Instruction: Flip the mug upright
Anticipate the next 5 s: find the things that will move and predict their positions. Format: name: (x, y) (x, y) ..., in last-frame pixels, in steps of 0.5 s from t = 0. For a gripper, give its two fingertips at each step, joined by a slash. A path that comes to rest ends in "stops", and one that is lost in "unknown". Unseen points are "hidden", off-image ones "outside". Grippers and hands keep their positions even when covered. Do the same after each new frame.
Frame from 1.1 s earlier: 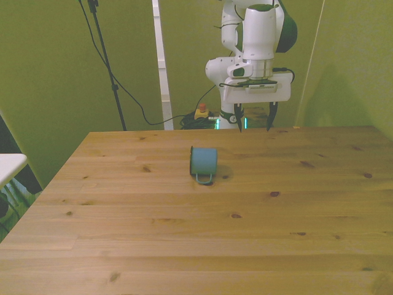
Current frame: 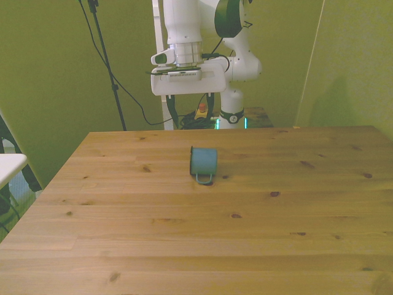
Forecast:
blue enamel mug: (203, 163) (203, 163) (203, 163) (203, 163) (203, 163) (203, 163) (204, 163) (208, 164) (215, 164) (217, 164) (215, 150)
gripper: (179, 124)/(206, 123) (171, 139)/(197, 134) (182, 153)/(205, 141) (191, 158)/(210, 142) (193, 158)/(212, 141) (201, 159)/(216, 139) (208, 157)/(222, 136) (212, 158)/(224, 138) (217, 156)/(224, 143) (222, 151)/(223, 150) (223, 138)/(223, 138)

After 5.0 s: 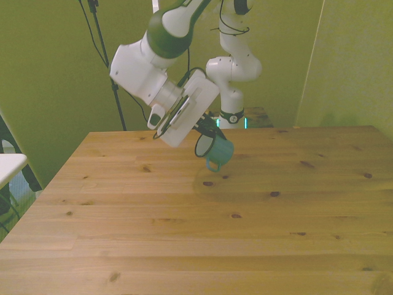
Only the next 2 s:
blue enamel mug: (215, 150) (218, 147) (207, 164) (203, 172) (203, 171)
gripper: (223, 138)/(223, 138) (230, 141)/(230, 141) (218, 164)/(218, 164) (217, 170)/(217, 170) (215, 168)/(219, 167)

